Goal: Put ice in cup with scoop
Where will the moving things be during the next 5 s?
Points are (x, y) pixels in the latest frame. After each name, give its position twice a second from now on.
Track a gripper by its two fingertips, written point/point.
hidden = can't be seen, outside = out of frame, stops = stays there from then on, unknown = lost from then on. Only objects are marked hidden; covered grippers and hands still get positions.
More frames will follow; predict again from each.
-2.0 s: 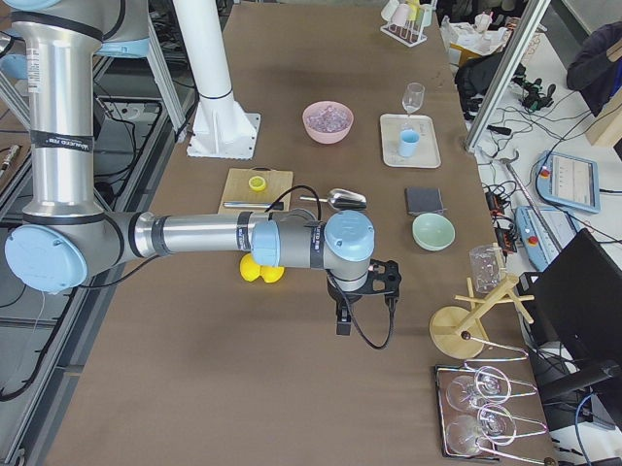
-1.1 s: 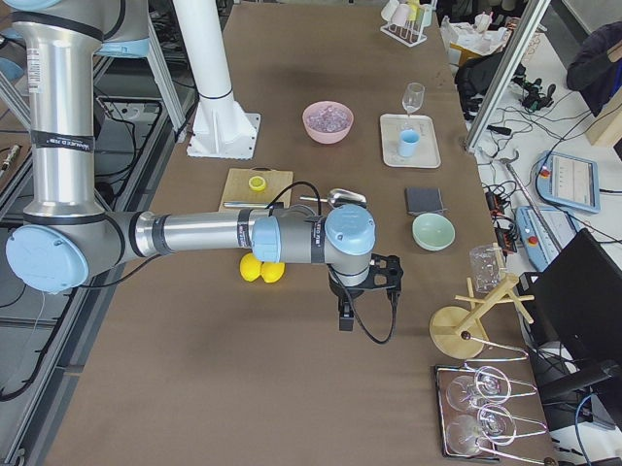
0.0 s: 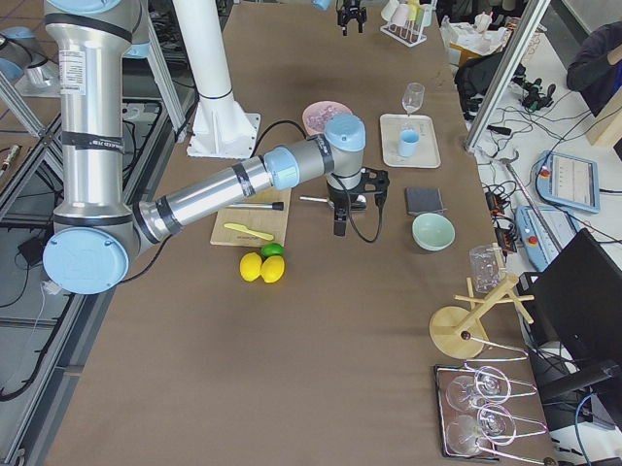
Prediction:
robot's left gripper: (359, 35)/(345, 37) (360, 52)/(343, 53) (357, 69)/(338, 69) (352, 83)/(332, 82) (343, 96)/(324, 94) (337, 102)/(317, 101) (339, 106)/(319, 106) stops
robot's right gripper: (344, 208)/(341, 236) (336, 180)/(333, 203) (327, 180)/(325, 202) (319, 186)/(316, 207) (311, 188)/(309, 206) (310, 188)/(310, 205) (310, 192)/(310, 207) (310, 195)/(310, 208) stops

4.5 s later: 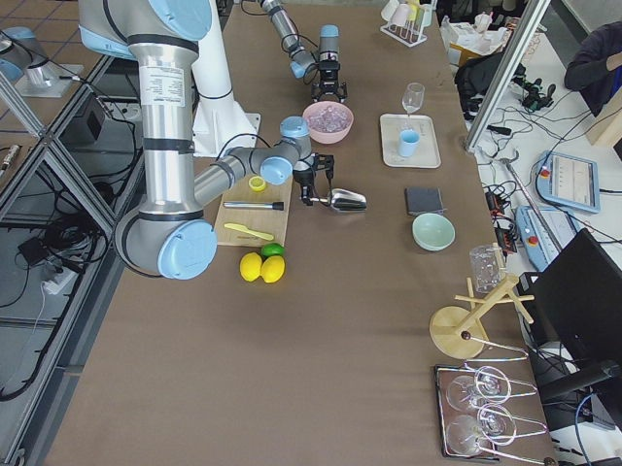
metal scoop: (342, 200) (343, 194) (345, 188) (358, 184) (379, 183) (379, 169) (354, 142) (333, 122) (319, 116) stops
robot's right gripper: (310, 197)/(310, 205) (310, 199)/(309, 203) (309, 191)/(310, 195) (330, 187)/(332, 191) (363, 189)/(366, 193) (356, 184)/(362, 187) (337, 143)/(342, 146) (314, 127)/(319, 129) (303, 118)/(308, 121) (301, 111)/(306, 113) (305, 110)/(310, 113)

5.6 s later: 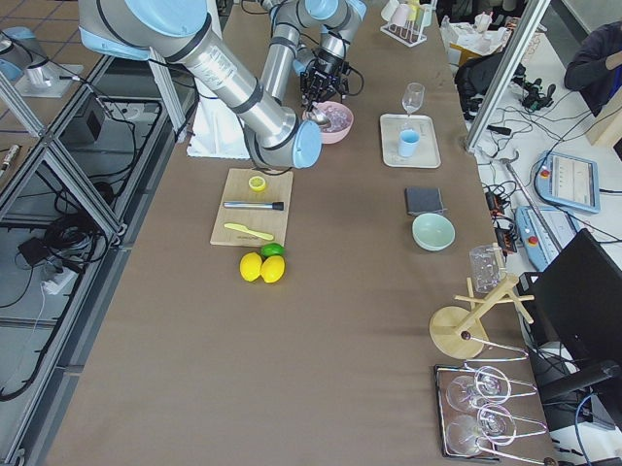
robot's right gripper: (302, 109)/(307, 112) (298, 111)/(303, 113) (300, 112)/(305, 114) (302, 114)/(306, 117) (304, 116)/(308, 118) (307, 115)/(312, 118) (309, 116)/(313, 119) (312, 118)/(316, 120) (311, 122)/(316, 124) (311, 126)/(316, 127) (315, 130)/(320, 131)

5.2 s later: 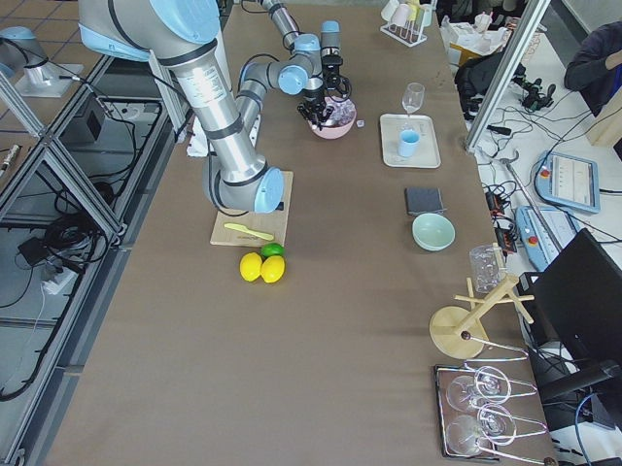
metal scoop: (328, 116) (328, 116) (328, 116) (328, 115) (328, 115) (329, 114) (329, 113) (330, 111) (332, 109) (338, 104) (346, 99)
robot's left gripper: (340, 106)/(320, 106) (341, 103)/(321, 103) (342, 103)/(322, 103) (343, 101)/(323, 101) (343, 101)/(324, 101) (344, 99)/(324, 99) (344, 99)/(324, 99) (344, 99)/(324, 98) (345, 97)/(325, 96) (347, 95)/(327, 93) (350, 89)/(330, 87)
robot's right gripper: (315, 129)/(320, 129) (314, 127)/(319, 128) (313, 127)/(318, 127) (311, 123)/(316, 124) (312, 125)/(317, 125) (310, 123)/(315, 123) (307, 126)/(312, 127) (307, 128)/(312, 128) (307, 124)/(312, 125) (312, 119)/(317, 120) (328, 119)/(333, 120)

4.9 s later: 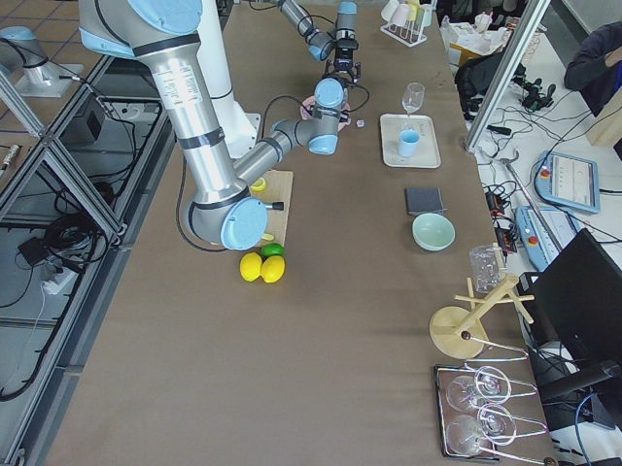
metal scoop: (344, 99) (359, 99) (374, 103) (390, 107) (403, 113) (408, 119) (412, 125) (408, 126) (404, 126) (402, 128) (401, 131)
robot's left gripper: (350, 90)/(331, 89) (346, 77)/(327, 75) (349, 68)/(332, 68) (353, 57)/(339, 59) (354, 38)/(342, 43) (348, 18)/(340, 25) (344, 2)/(340, 11) outside/(340, 5) stops
robot's right gripper: (325, 119)/(330, 120) (342, 120)/(347, 122) (356, 118)/(361, 120) (371, 120)/(376, 123) (383, 133)/(387, 136) (387, 138)/(391, 142) (387, 136)/(391, 140) (383, 131)/(386, 135) (371, 130)/(375, 134) (369, 135)/(372, 139) (368, 136)/(371, 141)

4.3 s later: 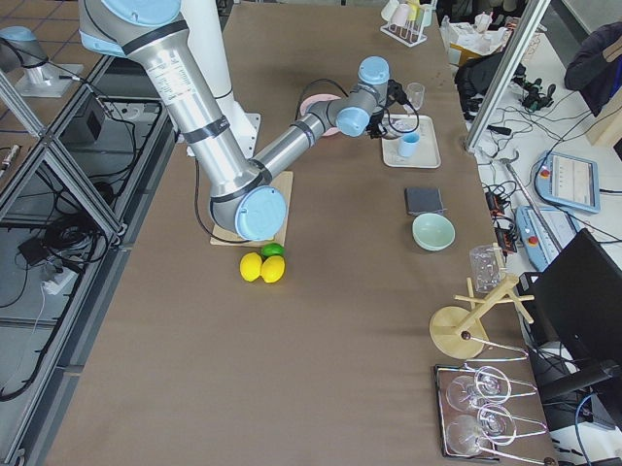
metal scoop: (402, 126) (401, 129) (400, 133) (398, 133) (398, 132) (398, 131) (397, 130) (397, 129) (398, 133) (400, 136) (401, 139)

